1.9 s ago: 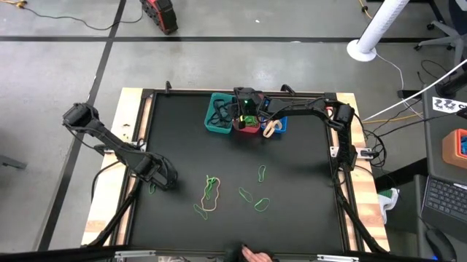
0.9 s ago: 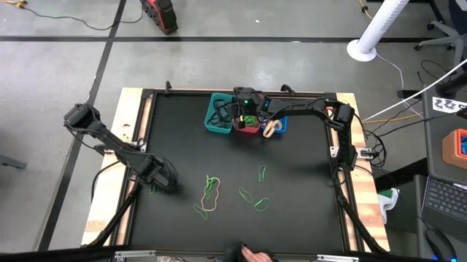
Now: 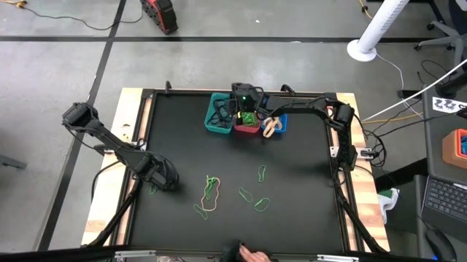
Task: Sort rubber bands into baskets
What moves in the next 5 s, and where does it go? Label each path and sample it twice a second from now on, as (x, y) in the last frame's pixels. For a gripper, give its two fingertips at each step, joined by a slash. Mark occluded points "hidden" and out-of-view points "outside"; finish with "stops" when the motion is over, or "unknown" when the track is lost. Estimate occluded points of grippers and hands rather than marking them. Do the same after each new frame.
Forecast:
green rubber band: (153, 187) (177, 190) (207, 164) (222, 135) (241, 118) (249, 114) stops
left gripper: (155, 183)/(157, 183) (177, 186)/(180, 185) (206, 159)/(207, 158) (220, 132)/(220, 130) (239, 115)/(239, 113) (247, 108)/(247, 107) (246, 110)/(245, 106) (247, 115)/(243, 108) (247, 117)/(243, 110) stops
right gripper: (239, 118)/(239, 110) (236, 114)/(236, 106) (265, 114)/(263, 106) (271, 133)/(267, 126) (271, 156)/(267, 149) (267, 166)/(264, 158) (264, 166)/(262, 158) (262, 169)/(261, 161) (261, 169)/(260, 165) (260, 168)/(260, 166) (255, 164)/(254, 162)

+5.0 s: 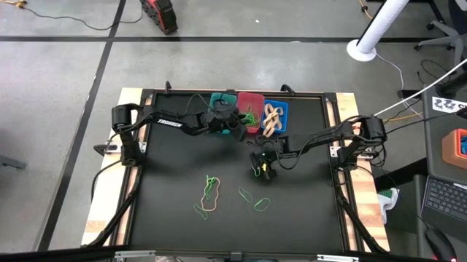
green rubber band: (257, 169) (243, 157) (247, 136) (250, 114) (250, 110) (248, 116) stops
left gripper: (247, 121)/(243, 114) (236, 124)/(233, 116) (225, 147)/(225, 140) (214, 170)/(216, 163) (210, 179)/(214, 173) (209, 181)/(213, 175) (209, 182)/(214, 177) stops
right gripper: (255, 164)/(254, 162) (244, 152)/(244, 150) (248, 130)/(248, 128) (252, 108)/(252, 106) (252, 103)/(252, 101) stops

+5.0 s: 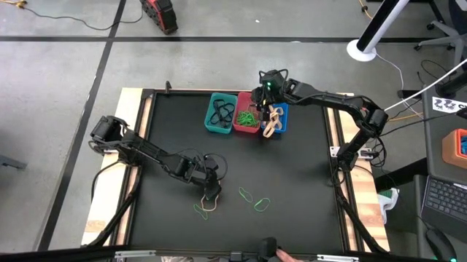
green rubber band: hidden hidden (234, 164) (240, 147) (245, 129) (250, 115) stops
left gripper: (211, 181)/(213, 180) (217, 178)/(219, 176) (235, 161)/(236, 159) (239, 143)/(239, 142) (242, 126)/(242, 124) (245, 111)/(245, 109) (245, 114)/(243, 109) stops
right gripper: (252, 107)/(251, 99) (255, 107)/(254, 99) (268, 113)/(266, 105) (271, 138)/(268, 130) (273, 163)/(270, 156) (276, 185)/(271, 179) (273, 189)/(269, 182) (268, 198)/(263, 192) (266, 201)/(262, 196) stops

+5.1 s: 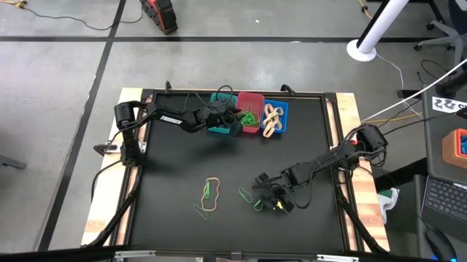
green rubber band: (260, 205) (254, 192) (242, 153) (249, 118) stops
green rubber band: (201, 212) (201, 212) (201, 212) (201, 212) (201, 212) (201, 212) (201, 212) (201, 212) (201, 212) (202, 212) (214, 207)
left gripper: (244, 116)/(242, 109) (245, 115)/(242, 108) (231, 118)/(229, 111) (212, 150)/(214, 143) (205, 184)/(209, 178) (199, 202)/(204, 197) (197, 209)/(202, 205) (196, 211)/(202, 207) (198, 210)/(200, 209) (200, 211)/(201, 209) (208, 208)/(209, 206)
right gripper: (263, 200)/(261, 198) (255, 187)/(254, 185) (246, 148)/(245, 146) (251, 115)/(250, 113) (252, 111)/(251, 107) (252, 113)/(249, 106) (252, 113)/(248, 106) (252, 114)/(248, 106) (252, 114)/(248, 106) (253, 113)/(249, 106) (259, 109)/(254, 100)

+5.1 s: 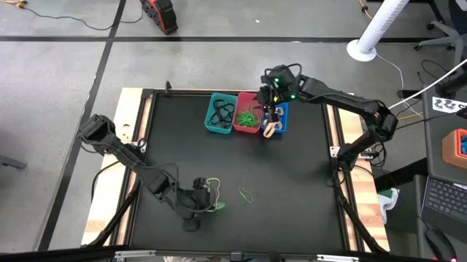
green rubber band: (217, 206) (235, 162) (246, 125) (249, 116) stops
left gripper: (209, 207)/(211, 205) (230, 165)/(231, 163) (241, 126)/(241, 125) (243, 118)/(242, 116) (240, 121)/(239, 117) (238, 125)/(236, 119) (224, 152)/(225, 145) (219, 170)/(223, 164) (217, 174)/(221, 168) stops
right gripper: (260, 108)/(255, 99) (270, 118)/(264, 110) (269, 143)/(263, 136) (264, 166)/(258, 159) (257, 175)/(251, 169) (250, 184)/(244, 178) (247, 185)/(242, 179) (244, 186)/(239, 180) (242, 193)/(238, 188) stops

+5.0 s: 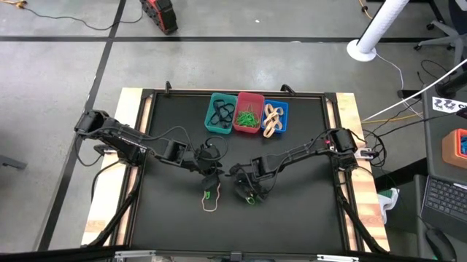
green rubber band: (247, 196) (247, 197) (247, 197) (243, 186) hidden (247, 114) (247, 118) stops
left gripper: (217, 174)/(221, 168) (217, 174)/(221, 168) (217, 174)/(221, 168) (212, 179)/(217, 173) (206, 185)/(211, 180) (204, 188)/(209, 183) (204, 188)/(210, 183) (205, 189)/(211, 186) (205, 189)/(209, 186) stops
right gripper: (242, 191)/(241, 189) (242, 192)/(241, 189) (242, 192)/(240, 190) (238, 161)/(237, 159) (241, 123)/(240, 120) (247, 106)/(244, 102) stops

